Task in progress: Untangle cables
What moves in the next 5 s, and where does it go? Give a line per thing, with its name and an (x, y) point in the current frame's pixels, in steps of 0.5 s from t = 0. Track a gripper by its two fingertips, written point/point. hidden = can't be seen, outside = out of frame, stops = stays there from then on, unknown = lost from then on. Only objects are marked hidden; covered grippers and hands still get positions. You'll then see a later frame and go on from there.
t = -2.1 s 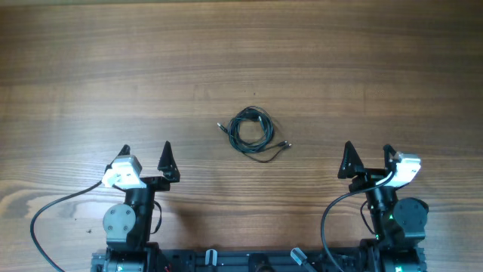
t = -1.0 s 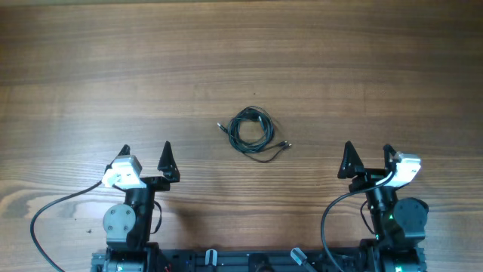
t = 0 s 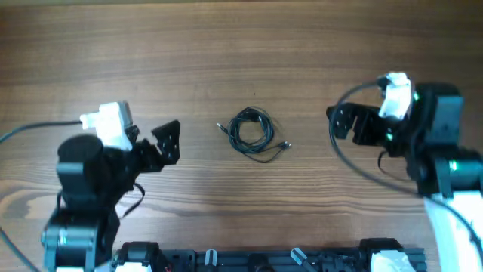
black cable 1: (251, 130) (251, 130) (251, 130) (253, 108) (257, 72) (253, 72) (261, 74) (272, 77) (283, 79) (258, 102) (263, 106)
black cable 2: (254, 136) (254, 136) (254, 136) (255, 116) (255, 82) (253, 89) (266, 94) (284, 98) (302, 102) (258, 144) (255, 147)
black cable 3: (251, 132) (251, 132) (251, 132) (252, 112) (255, 77) (253, 81) (262, 83) (275, 85) (288, 87) (270, 121) (266, 128)
robot's left gripper: (139, 128)/(176, 123) (185, 145)/(217, 136) (193, 142)/(225, 137) (193, 142)/(225, 137) (195, 143)/(227, 137) (221, 106)/(247, 108) (222, 98)/(241, 99) (209, 93)/(214, 92) (159, 103)/(180, 92) (158, 108)/(187, 94) (189, 104)/(221, 99)
robot's right gripper: (328, 110)/(363, 115) (295, 142)/(327, 148) (250, 131)/(277, 127) (262, 134)/(262, 134) (271, 66)/(271, 66) (267, 56)/(268, 56) (259, 58)/(259, 58) (270, 71)/(270, 71) (263, 75)/(263, 75) (254, 78)/(254, 78) (269, 72)/(270, 72)

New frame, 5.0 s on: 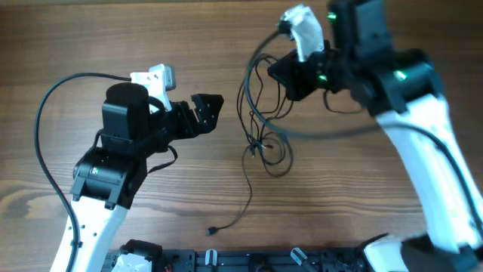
black cable 1: (263, 106) (234, 98) (230, 102) (219, 105) (175, 107) (149, 119) (146, 124) (144, 125) (155, 102) (223, 106) (270, 60)
black cable 2: (255, 147) (234, 147) (224, 143) (212, 139) (190, 144) (173, 166) (172, 167) (170, 166) (174, 159) (211, 147) (238, 140)
black cable 3: (266, 128) (249, 128) (243, 126) (234, 125) (203, 133) (163, 148) (158, 148) (157, 149) (165, 140) (217, 147) (240, 128)
robot's left gripper: (189, 104)/(221, 99) (191, 109)/(222, 103) (185, 76)/(219, 78) (207, 60)/(208, 60) (126, 38)/(126, 38) (93, 39)/(93, 39) (81, 32)/(81, 32) (68, 40)/(68, 40) (87, 51)/(96, 48) (123, 92)/(172, 90) (176, 127)/(213, 132)
robot's right gripper: (269, 72)/(270, 72) (223, 68)/(223, 68) (231, 84)/(231, 84) (222, 103)/(226, 97) (236, 109)/(267, 83) (219, 155)/(231, 130) (170, 168)/(184, 140) (150, 143)/(155, 129) (200, 102)/(201, 101) (250, 84)/(251, 84) (283, 38)/(283, 38)

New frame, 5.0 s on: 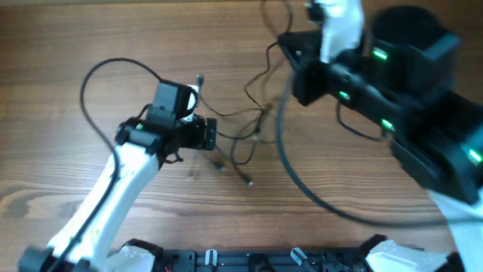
black cable 1: (270, 60) (297, 66) (303, 73) (308, 63) (316, 43) (325, 26) (337, 26) (433, 99) (460, 124) (466, 132) (466, 132)
black cable 2: (238, 140) (241, 150) (241, 164) (250, 161) (264, 147) (276, 135) (280, 131) stops
black cable 3: (240, 128) (251, 133) (254, 136) (259, 137) (266, 139) (272, 139) (276, 138) stops
robot's left gripper: (176, 127)/(213, 132) (215, 157)/(242, 168) (166, 211)/(205, 199) (239, 209)/(264, 202) (210, 152)/(240, 140) (207, 149)/(238, 138) stops
robot's right gripper: (283, 38)/(283, 38) (319, 34)/(320, 34) (330, 28)/(330, 28) (328, 29)/(328, 29) outside outside outside outside outside (481, 110)/outside (439, 120)/(439, 120)

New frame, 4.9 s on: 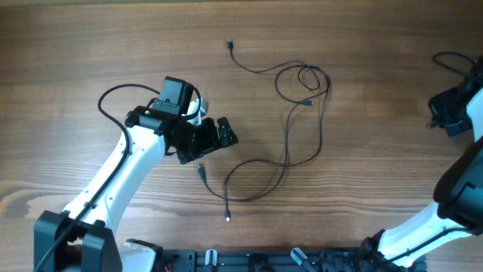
robot's right gripper: (440, 119)/(440, 119) (439, 124)/(439, 124) (470, 154)/(470, 154) outside (434, 110)/(438, 121) (467, 102)/(472, 116) (422, 98)/(432, 129) (417, 118)/(417, 120) (450, 136)/(450, 140) outside outside

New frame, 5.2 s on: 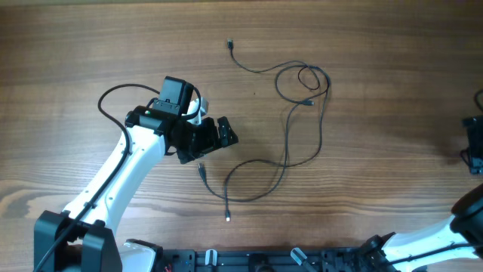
black cable 2: (281, 130) (281, 130) (281, 130) (281, 130) (281, 130) (280, 130) (278, 121) (272, 108) (270, 107) (280, 94) (281, 94)
black cable 3: (276, 138) (276, 138) (276, 138) (276, 138) (275, 138) (275, 138) (271, 121) (267, 94) (271, 88) (278, 76) (285, 72)
robot's left gripper: (207, 152)/(237, 140) (200, 150)/(231, 138) (189, 149)/(219, 136) (189, 150)/(219, 137) (189, 154)/(218, 140) (188, 155)/(218, 141) (188, 157)/(218, 143) (188, 157)/(218, 143) (240, 141)/(257, 154) (251, 128)/(263, 146) (260, 116)/(268, 143)
robot's right gripper: (473, 123)/(478, 157) (377, 101)/(403, 121) (287, 102)/(312, 110) (268, 104)/(288, 111) (282, 104)/(298, 110) (283, 107)/(291, 110) (281, 95)/(281, 95) (269, 11)/(269, 11) (266, 24)/(266, 24) (265, 21)/(265, 21) (283, 3)/(284, 3)

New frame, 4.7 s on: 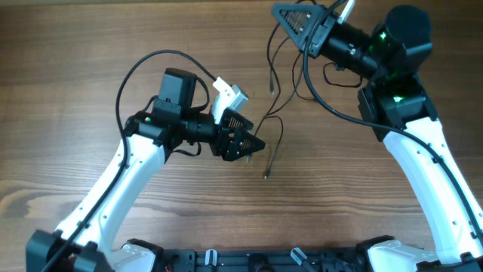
black cable 2: (281, 94) (281, 94) (280, 94) (278, 94) (274, 94) (273, 93) (272, 95) (275, 96) (280, 101) (247, 106) (223, 123)
black cable 3: (283, 76) (287, 70) (286, 73) (286, 76) (285, 77) (285, 78) (288, 80) (291, 79) (292, 79) (341, 88) (372, 83)
robot's left gripper: (254, 127)/(264, 145) (278, 109)/(290, 145) (276, 109)/(296, 141) (260, 107)/(283, 130) (267, 111)/(267, 111) (231, 91)/(266, 110) (251, 101)/(251, 101) (255, 90)/(282, 112) (274, 100)/(290, 116) (207, 100)/(207, 100) (109, 106)/(109, 106)
robot's right gripper: (275, 8)/(275, 8) (280, 7)/(280, 7) (275, 12)/(275, 12) (271, 16)/(271, 16) (269, 19)/(270, 19) (270, 21)/(270, 21) (274, 22)/(274, 22) (285, 14)/(285, 14) (286, 13)/(286, 13) (357, 18)/(358, 19) outside

